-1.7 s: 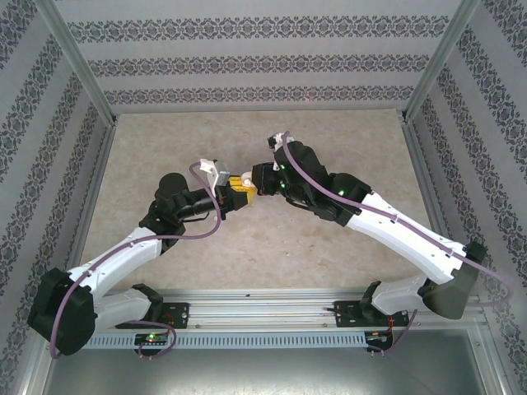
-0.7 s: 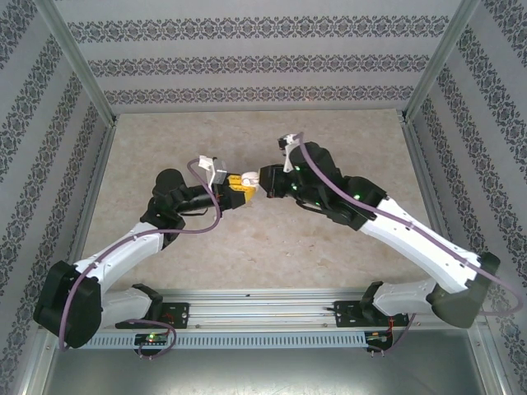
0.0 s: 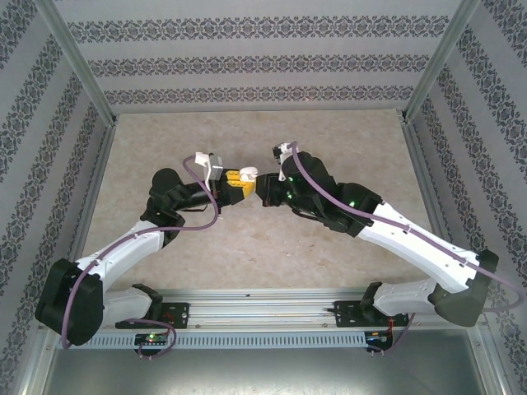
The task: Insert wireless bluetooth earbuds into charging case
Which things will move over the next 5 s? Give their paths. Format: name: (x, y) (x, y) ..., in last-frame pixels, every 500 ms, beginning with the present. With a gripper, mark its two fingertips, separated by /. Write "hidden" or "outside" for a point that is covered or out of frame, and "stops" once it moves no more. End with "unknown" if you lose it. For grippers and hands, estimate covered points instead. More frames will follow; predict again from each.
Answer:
robot's right gripper: (256, 181)/(258, 181) (255, 170)/(257, 170) (250, 167)/(253, 167) (249, 169)/(251, 169) (247, 169)/(249, 168) (248, 170)/(251, 169) (246, 172)/(249, 172) (245, 174)/(248, 174) (246, 174)/(249, 174) (244, 172)/(247, 172) (250, 172)/(253, 172)

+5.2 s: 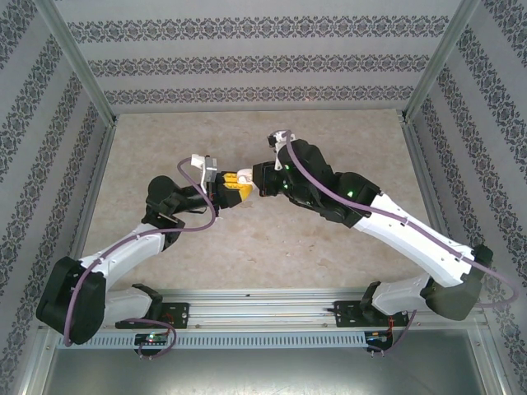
white earbud charging case: (245, 177) (244, 174) (245, 176) (244, 179) (244, 178) (246, 184) (247, 194) (246, 194) (243, 194) (243, 191) (244, 188)
white stemmed earbud: hidden (261, 194) (245, 202) hidden hidden (257, 175) (265, 174) (276, 214) (280, 231) stops
robot's left gripper: (250, 181)/(251, 186) (248, 177)/(249, 183) (249, 177)/(250, 183) (248, 179)/(249, 186) (249, 179)/(250, 185) (251, 192)/(251, 198) (251, 191)/(251, 197) (248, 189)/(249, 194) (245, 197)/(247, 201) (247, 194)/(247, 198) (249, 193)/(248, 196)
robot's right gripper: (254, 170)/(256, 169) (262, 185)/(264, 185) (245, 191)/(248, 190) (248, 186)/(250, 185) (250, 182)/(252, 182) (261, 154)/(263, 155) (265, 158)/(268, 158) (275, 210)/(278, 210) (273, 224)/(285, 226) (259, 183)/(269, 178) (244, 187)/(247, 185)

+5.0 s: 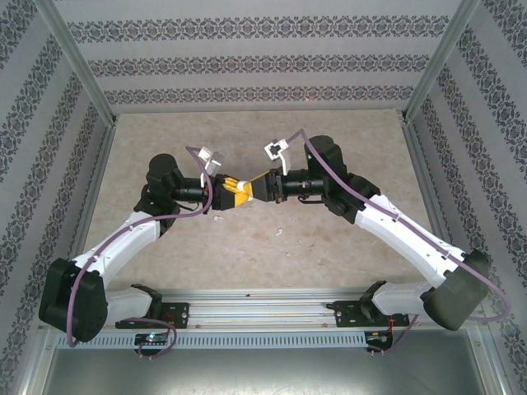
white earbud charging case: (244, 188) (243, 187) (244, 187) (245, 186) (245, 185) (243, 187) (239, 191) (235, 194) stops
robot's left gripper: (249, 193)/(248, 196) (247, 189)/(246, 195) (246, 187)/(245, 196) (247, 190)/(247, 193) (247, 192)/(246, 195) (244, 189)/(244, 193) (237, 192)/(239, 196) (235, 199)/(236, 203) stops
robot's right gripper: (244, 187)/(247, 185) (244, 184)/(246, 182) (245, 182)/(247, 181) (245, 182)/(247, 180) (250, 171)/(259, 168) (260, 165)/(273, 166) (278, 202)/(290, 205) (276, 225)/(286, 226) (278, 229)/(286, 229) (278, 229)/(283, 229) (280, 219)/(282, 218)

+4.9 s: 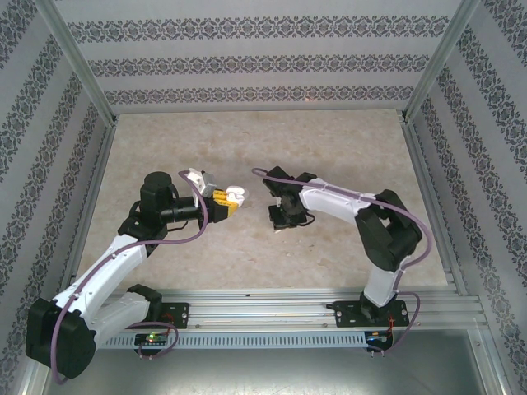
robot's left gripper: (235, 201)/(236, 205) (236, 195)/(238, 199) (239, 191)/(240, 194) stops
robot's right gripper: (278, 226)/(281, 225) (277, 186)/(279, 185) (246, 177)/(248, 175) (240, 175)/(241, 173) (239, 178)/(240, 176) (239, 180)/(240, 179) (240, 183)/(240, 181) (240, 182)/(240, 180) (239, 180)/(240, 178) (237, 179)/(238, 177) (239, 175)/(239, 173)

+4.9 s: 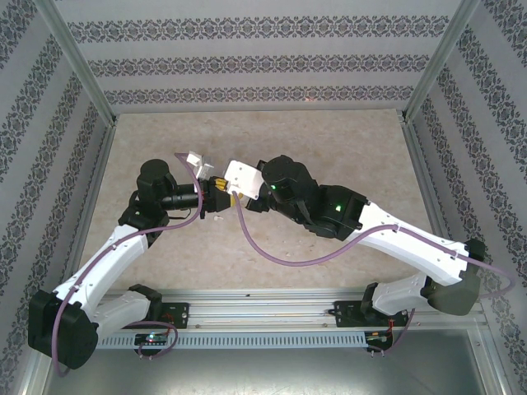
robot's right gripper: (239, 174)/(240, 173) (240, 176)/(241, 175) (238, 181)/(239, 179) (238, 184)/(240, 181) (235, 192)/(239, 183) (234, 194)/(243, 177) (238, 186)/(251, 168) (243, 164)/(257, 154) (244, 155)/(248, 156) (231, 172)/(232, 172) (235, 180)/(236, 180)

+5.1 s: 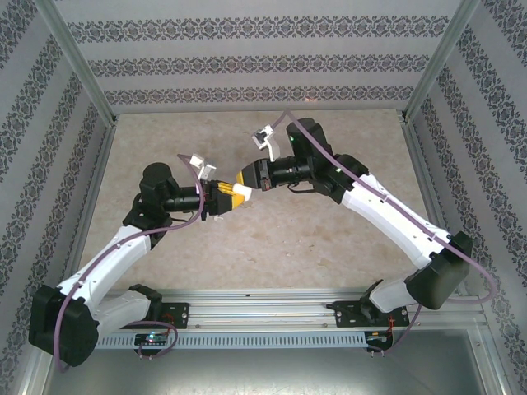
white earbud charging case: (241, 193) (232, 174) (215, 175) hidden (204, 187) (204, 187) (204, 187) (204, 187) hidden hidden hidden
robot's left gripper: (243, 194)/(243, 196) (239, 184)/(240, 186) (216, 178)/(219, 177) (202, 190)/(211, 187) (193, 189)/(207, 186) (191, 184)/(205, 181) (191, 182)/(204, 179) (201, 176)/(210, 174) (227, 181)/(233, 181) (234, 186)/(240, 186) (239, 186)/(244, 186)
robot's right gripper: (236, 180)/(237, 179) (238, 169)/(248, 165) (262, 157)/(277, 158) (236, 188)/(253, 188) (236, 196)/(254, 194) (233, 193)/(251, 190) (239, 197)/(249, 194) (242, 185)/(251, 179) (242, 191)/(249, 180) stops

